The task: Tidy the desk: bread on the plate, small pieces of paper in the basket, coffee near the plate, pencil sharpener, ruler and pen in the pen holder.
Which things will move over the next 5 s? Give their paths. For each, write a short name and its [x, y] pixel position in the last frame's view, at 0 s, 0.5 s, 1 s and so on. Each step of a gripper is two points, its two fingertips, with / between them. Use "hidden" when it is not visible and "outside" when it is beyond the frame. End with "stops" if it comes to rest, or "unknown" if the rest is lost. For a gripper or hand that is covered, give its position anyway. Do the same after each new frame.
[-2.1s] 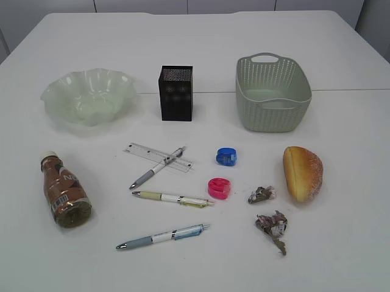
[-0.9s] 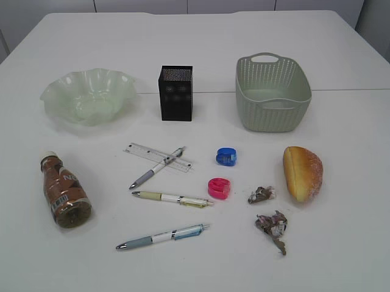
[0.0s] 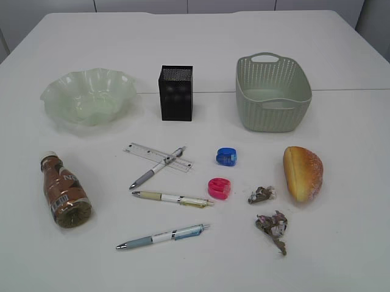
golden bread roll: [303, 174] [303, 174] [303, 174] [303, 174] [303, 174] [303, 174] [304, 174] [304, 175] [304, 175] [303, 175] [304, 166]
robot's right gripper: outside outside [335, 151]/[380, 160] [301, 158]/[338, 165] [297, 162]/[333, 166] [290, 175]/[326, 176] [291, 172]/[326, 173] [288, 184]/[322, 185] [291, 185]/[317, 186] [296, 185]/[313, 186] [303, 177]/[321, 176]

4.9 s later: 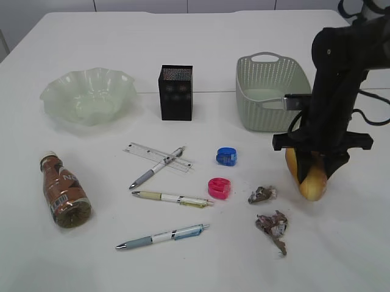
golden bread roll: [307, 172] [291, 133] [213, 91] [194, 74] [174, 57] [154, 40] [154, 38] [155, 38] [155, 37] [155, 39] [158, 47]
robot's left gripper: outside outside outside [24, 33]/[48, 9] [97, 8]/outside [126, 4]/outside [149, 3]/outside [166, 15]/outside [169, 10]/outside [170, 9]/outside [171, 13]/[175, 1]
robot's right gripper: [302, 184]/[319, 183] [288, 141]/[305, 139] [210, 107]/[224, 109] [171, 85]/[184, 92] [157, 67]/[170, 77] [145, 44]/[158, 59] [144, 42]/[158, 56] [143, 40]/[156, 55] [143, 40]/[156, 55] [143, 41]/[157, 57] [133, 30]/[165, 70]

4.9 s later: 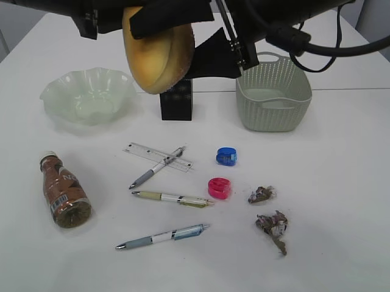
golden bread roll: [158, 47] [158, 47] [158, 50] [157, 54] [157, 58] [146, 67] [119, 63] [92, 76] [66, 73] [36, 42] [54, 55]
robot's left gripper: [171, 14]/[175, 1] [171, 14]/[175, 2] [171, 17]/[174, 5] [171, 19]/[174, 7] [169, 28]/[173, 17] [158, 36]/[162, 27] [129, 32]/[132, 23] [104, 50]/[108, 44] [72, 45]/[79, 43] [38, 10]/[48, 10] [54, 27]/[63, 28]
robot's right gripper: [132, 29]/[165, 70] [135, 34]/[164, 69] [132, 27]/[165, 71] [135, 32]/[164, 71] [155, 15]/[180, 56] [163, 14]/[189, 53] [184, 48]/[211, 73] [266, 114]/[299, 113] [316, 113]/[354, 104] [321, 112]/[359, 103] [321, 112]/[360, 103]

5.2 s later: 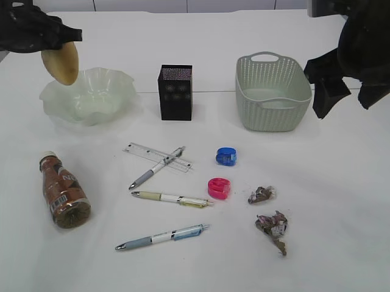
golden bread roll: [60, 60] [77, 71] [82, 83] [86, 85] [75, 88] stops
robot's left gripper: [59, 32]/[69, 32] [77, 45]/[87, 46] [79, 58]/[97, 59] [77, 60]/[101, 61] [77, 61]/[101, 61] [84, 57]/[107, 50] [92, 49]/[115, 44] [88, 69]/[112, 68] [53, 95]/[77, 92] [32, 61]/[58, 55] outside/[18, 18]
robot's right gripper: [321, 112]/[360, 103] [322, 112]/[361, 103] [322, 112]/[361, 103] [322, 112]/[361, 103] [322, 112]/[361, 103] [323, 112]/[362, 102] [324, 111]/[364, 102] [324, 111]/[364, 102] [317, 112]/[357, 106] [331, 163]/[373, 158] [330, 183]/[373, 179]

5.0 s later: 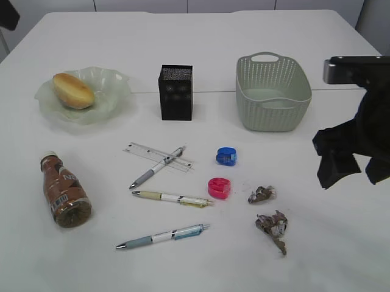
large crumpled paper scrap: [272, 229] [272, 229] [272, 229] [273, 229] [273, 229] [274, 229] [275, 233] [275, 227] [271, 206] [250, 128] [261, 64]
robot's left gripper: outside/[14, 21] outside stops
robot's right gripper: [326, 183]/[368, 178] [286, 217]/[323, 208] [262, 221]/[295, 212] [256, 219]/[289, 210] [256, 230]/[287, 220] [257, 232]/[288, 222] [258, 231]/[285, 222] [270, 227]/[273, 226] [269, 204]/[270, 204] [246, 118]/[247, 118] [263, 51]/[264, 51]

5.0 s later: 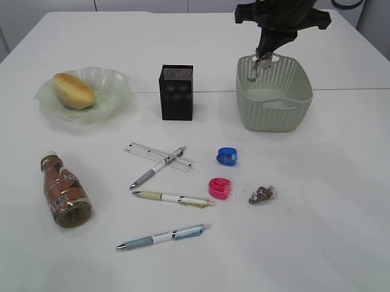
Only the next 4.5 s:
large crumpled paper scrap: [261, 64] [268, 64] [275, 73] [265, 98] [267, 101] [269, 104] [271, 106] hidden hidden hidden
robot's right gripper: [263, 51]/[264, 51] [265, 54]/[266, 54] [280, 59]/[282, 59] [263, 61]/[287, 63] [259, 46]/[284, 51] [260, 27]/[282, 32] [293, 58]/[318, 59] [258, 138]/[283, 133] [258, 173]/[280, 166] [257, 185]/[279, 178]

